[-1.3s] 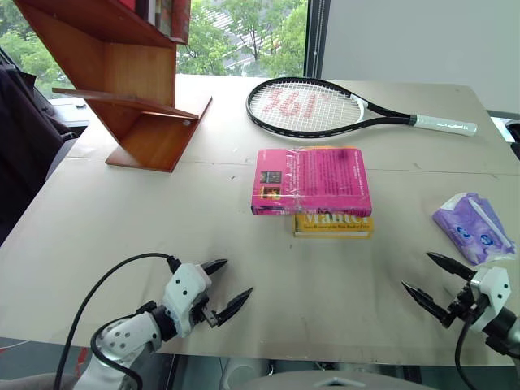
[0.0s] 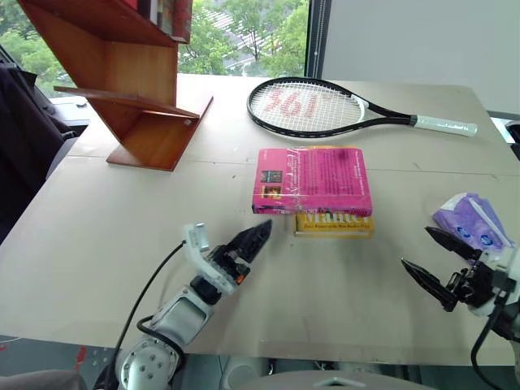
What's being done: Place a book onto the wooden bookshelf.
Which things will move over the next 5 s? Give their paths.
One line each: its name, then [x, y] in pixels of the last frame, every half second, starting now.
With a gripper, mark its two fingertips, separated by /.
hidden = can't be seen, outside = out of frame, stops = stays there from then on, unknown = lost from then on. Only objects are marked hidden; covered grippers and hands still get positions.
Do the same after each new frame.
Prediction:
pink book: [314, 180] [314, 180] [314, 180] [314, 180] [314, 180] [313, 159] [304, 110] [296, 62] [237, 106] [111, 87] [100, 79]
left gripper: [271, 219]/[269, 229] [266, 204]/[266, 216] [273, 197]/[271, 211] [289, 188]/[284, 206] [299, 188]/[294, 203] [293, 176]/[287, 182] [281, 143]/[269, 135] [269, 110]/[251, 88] [209, 122]/[198, 100] [83, 101]/[70, 80] [76, 88]/[68, 68]
right gripper: [425, 227]/[401, 259] [433, 241]/[418, 288] [448, 249]/[434, 300] [457, 252]/[438, 300] [457, 255]/[436, 300] [457, 246]/[435, 288] [458, 222]/[437, 263] [459, 199]/[439, 237] [441, 178]/[425, 214] [428, 169]/[415, 205] [420, 161]/[408, 207]

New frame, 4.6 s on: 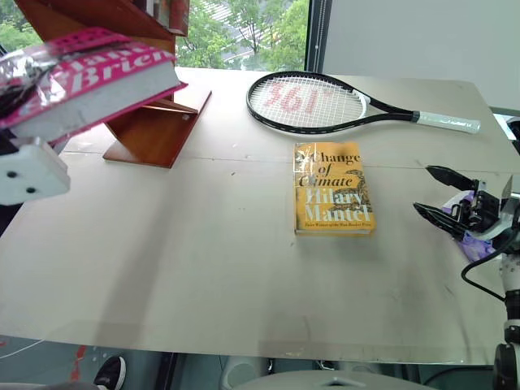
pink book: [85, 83] [104, 78] [110, 73] [115, 68] [103, 68] [100, 65] [101, 64] [105, 74] stops
wooden bookshelf: [130, 75] [130, 75] [128, 74] [126, 72] [124, 71] stops
left gripper: [57, 96]/[44, 75] [81, 86]/[74, 66] [97, 78]/[93, 59] [111, 71]/[110, 53] [102, 71]/[103, 53] [105, 68]/[107, 50] [108, 67]/[110, 48] [106, 77]/[112, 41] [87, 95]/[90, 45] [105, 98]/[116, 63] [151, 95]/[176, 89]
right gripper: [426, 167]/[413, 204] [418, 160]/[407, 207] [415, 159]/[401, 206] [413, 159]/[395, 204] [404, 153]/[387, 197] [399, 156]/[382, 200] [399, 159]/[382, 203] [398, 162]/[381, 204] [399, 163]/[382, 205] [402, 163]/[386, 206] [402, 166]/[387, 209]

